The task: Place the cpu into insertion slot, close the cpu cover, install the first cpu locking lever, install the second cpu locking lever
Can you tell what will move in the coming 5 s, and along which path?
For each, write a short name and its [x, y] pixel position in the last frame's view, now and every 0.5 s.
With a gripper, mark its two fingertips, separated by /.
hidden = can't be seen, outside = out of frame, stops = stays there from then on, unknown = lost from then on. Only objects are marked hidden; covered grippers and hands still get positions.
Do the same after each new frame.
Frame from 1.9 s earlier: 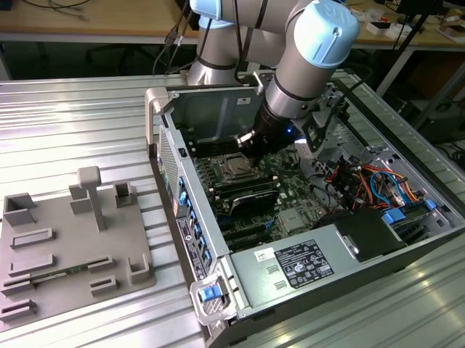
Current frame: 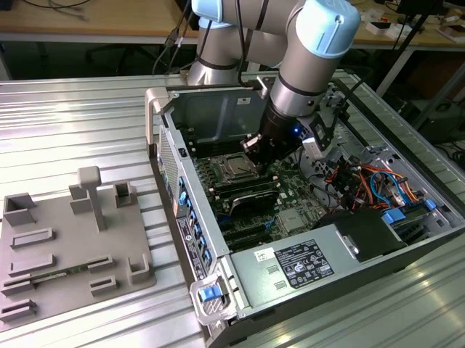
gripper: [263, 168]/[263, 168] [261, 169]/[260, 169] [256, 170]/[256, 170] [254, 169]/[254, 169] [254, 169]/[253, 169] [254, 170]/[254, 170] [252, 171]/[252, 171] [250, 171]/[249, 171] [246, 173]/[245, 173] [241, 175]/[241, 175] [239, 174]/[239, 174]

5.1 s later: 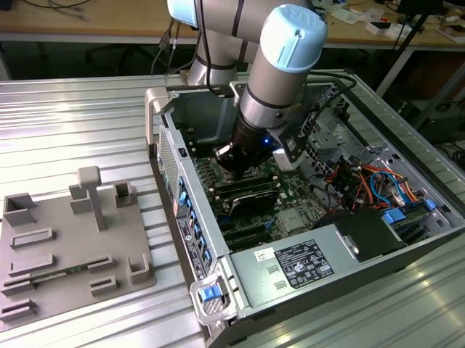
gripper: [239, 174]/[238, 174] [236, 172]/[236, 172] [235, 173]/[235, 173] [235, 172]/[235, 172] [237, 166]/[236, 166] [241, 164]/[241, 164] [248, 163]/[247, 163] [253, 165]/[253, 165] [257, 164]/[256, 164] [256, 164]/[256, 164] [252, 167]/[252, 167]

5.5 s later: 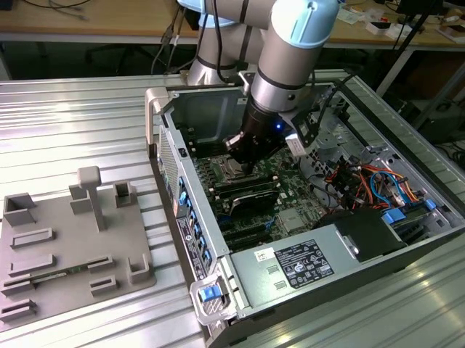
gripper: [248, 169]/[248, 169] [244, 172]/[244, 172] [240, 174]/[240, 175] [238, 176]/[238, 177] [235, 177]/[235, 177] [232, 178]/[232, 178] stops

